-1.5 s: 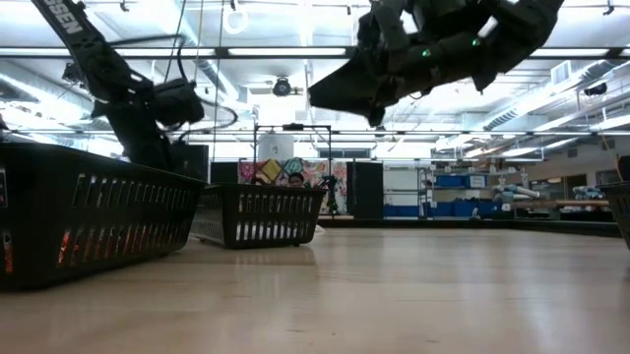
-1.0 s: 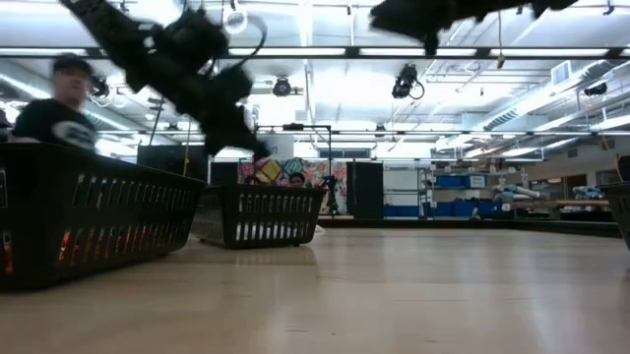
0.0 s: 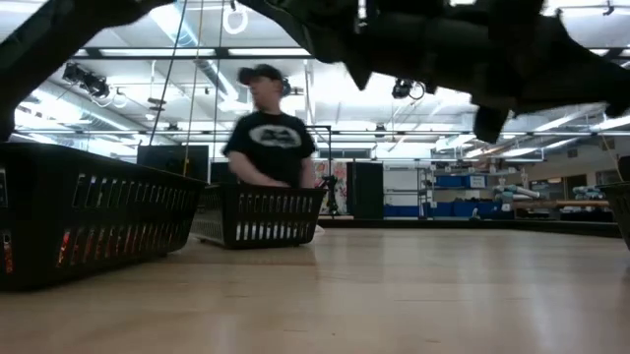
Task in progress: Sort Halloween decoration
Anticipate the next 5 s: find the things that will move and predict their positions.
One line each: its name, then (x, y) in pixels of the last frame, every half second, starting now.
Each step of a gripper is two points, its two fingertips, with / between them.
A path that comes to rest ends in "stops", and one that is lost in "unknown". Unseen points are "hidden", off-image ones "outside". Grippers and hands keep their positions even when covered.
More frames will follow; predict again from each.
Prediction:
small white decoration: (318, 230) (318, 230) (318, 230) (318, 230) (318, 230) (318, 230) (318, 230) (318, 230) (319, 230) (327, 228) (334, 227)
robot's left gripper: outside outside (609, 146)/(627, 129) (377, 117)/(380, 111) (235, 117)/(238, 115) (194, 124)/(198, 123) (184, 141)/(188, 140) (181, 145)/(185, 145) stops
robot's right gripper: outside outside outside outside outside (346, 54)/(350, 60) (357, 139)/(363, 141) (380, 187)/(388, 188) (319, 203)/(330, 205) (304, 219)/(313, 218) (317, 209)/(326, 208)

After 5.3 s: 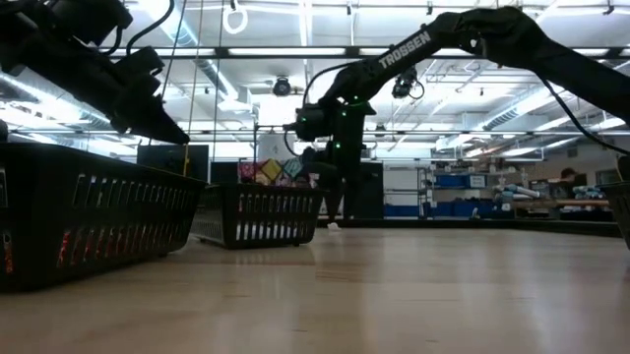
small white decoration: (334, 227) (334, 227) (334, 227) (334, 227) (328, 206) (287, 133) hidden hidden hidden hidden hidden
robot's left gripper: (184, 142)/(188, 140) (187, 137)/(191, 135) (188, 138)/(191, 135) (188, 138)/(191, 136) (187, 138)/(191, 136) (187, 139)/(190, 137) (185, 144)/(186, 139) (182, 148)/(183, 144) (174, 158)/(175, 154) (165, 191)/(172, 193) (154, 214)/(165, 220)
robot's right gripper: (330, 216)/(345, 217) (326, 226)/(343, 229) (324, 228)/(338, 230) (326, 229)/(334, 229) (326, 205)/(331, 206) (283, 126)/(287, 131) (246, 110)/(252, 122) (267, 137)/(276, 145) (278, 164)/(285, 167) (302, 113)/(308, 119) (301, 94)/(306, 101)

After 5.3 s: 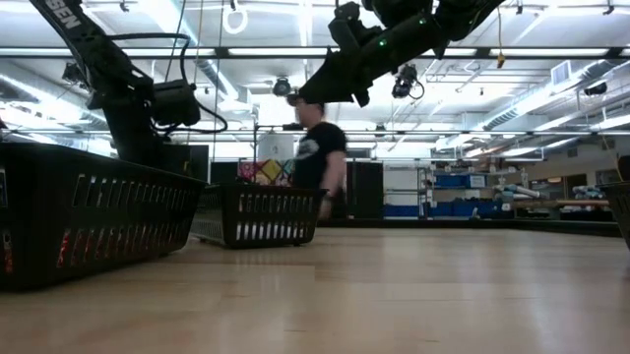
orange glitter pumpkin: hidden hidden hidden hidden hidden (210, 145) (134, 96) hidden hidden hidden hidden
robot's left gripper: (154, 214)/(167, 220) (145, 224)/(158, 230) (149, 233)/(160, 236) (153, 232)/(160, 234) (189, 210)/(194, 209) (234, 145)/(233, 132) (139, 93)/(117, 65) (80, 167)/(35, 136) (47, 176)/(15, 174) (32, 228)/(2, 234) (24, 244)/outside
robot's right gripper: (300, 93)/(305, 100) (299, 90)/(304, 97) (296, 85)/(301, 92) (296, 85)/(301, 92) (309, 77)/(314, 84) (360, 87)/(367, 90) (376, 64)/(382, 69) (374, 64)/(380, 69) stops

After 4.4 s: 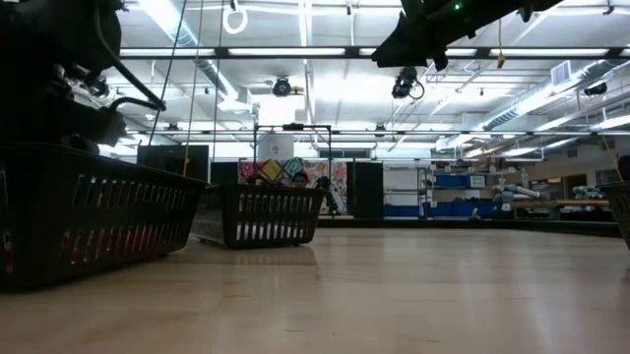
robot's left gripper: (33, 225)/(4, 231) (25, 244)/outside (21, 244)/(5, 247) (49, 192)/(39, 192) (89, 222)/(70, 224) (103, 241)/(82, 248) (117, 235)/(94, 243) (128, 245)/(106, 248) (127, 246)/(113, 247) (117, 232)/(107, 234) (124, 216)/(121, 217)

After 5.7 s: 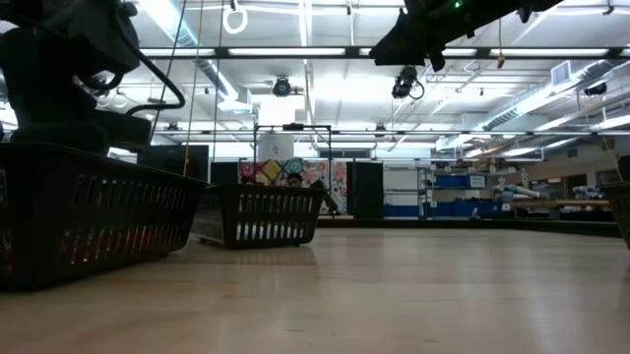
robot's left gripper: (85, 240)/(86, 241) (83, 243)/(83, 244) (85, 243)/(85, 243) (108, 209)/(108, 209) (134, 218)/(135, 221) (141, 225)/(148, 227) (133, 243)/(139, 243) (123, 246)/(124, 246) (122, 231)/(122, 231) (119, 207)/(118, 208) (94, 233)/(91, 237)

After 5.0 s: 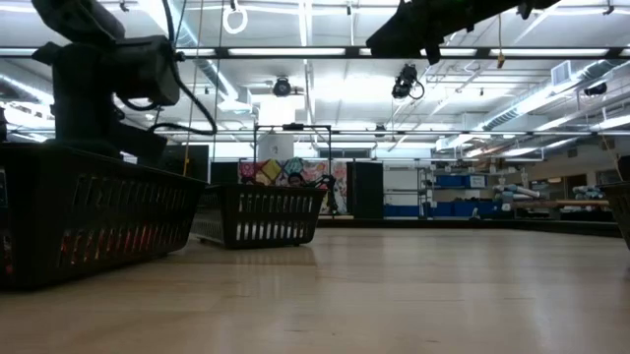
robot's left gripper: (94, 233)/(91, 237) (88, 239)/(88, 239) (99, 227)/(99, 227) (199, 164)/(199, 164) (257, 148)/(256, 143) (213, 168)/(220, 167) (165, 202)/(178, 202) (153, 218)/(165, 219) (148, 225)/(161, 228) (155, 231)/(158, 232) (167, 218)/(167, 218)
robot's right gripper: (367, 45)/(372, 53) (367, 44)/(371, 51) (367, 44)/(371, 52) (366, 44)/(371, 51) (367, 45)/(372, 52) (367, 47)/(372, 54) (365, 41)/(370, 49) (363, 31)/(367, 40) (361, 13)/(365, 23) stops

